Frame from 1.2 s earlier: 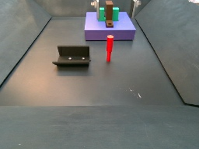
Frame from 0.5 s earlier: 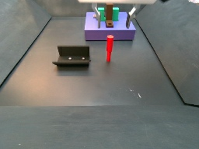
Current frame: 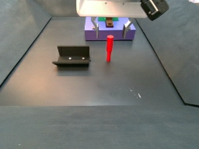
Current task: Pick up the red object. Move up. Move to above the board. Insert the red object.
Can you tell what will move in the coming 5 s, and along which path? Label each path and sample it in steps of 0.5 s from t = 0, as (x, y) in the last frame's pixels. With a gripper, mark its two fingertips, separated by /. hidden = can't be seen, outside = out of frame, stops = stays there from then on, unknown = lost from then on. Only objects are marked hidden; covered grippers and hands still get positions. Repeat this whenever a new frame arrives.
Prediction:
red peg: (109, 48) (109, 48) (110, 48) (110, 49) (112, 48) (111, 47) (112, 29) (115, 0) hidden hidden hidden
gripper: (97, 36)/(122, 37) (96, 42)/(119, 42) (97, 46)/(120, 46) (104, 47)/(114, 47) (106, 47)/(116, 47) (105, 45)/(115, 46) (105, 32)/(116, 32) outside outside outside outside

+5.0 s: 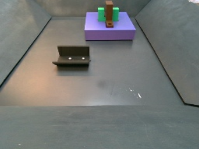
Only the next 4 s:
red peg: hidden hidden (110, 2) (111, 8) (111, 12) (111, 15) (110, 18) (110, 18) (110, 21)
gripper: outside outside outside (106, 5)/(114, 5) (106, 9)/(114, 10) (106, 14)/(114, 14) (106, 16)/(114, 17) (106, 17)/(114, 17) (105, 20)/(113, 20)

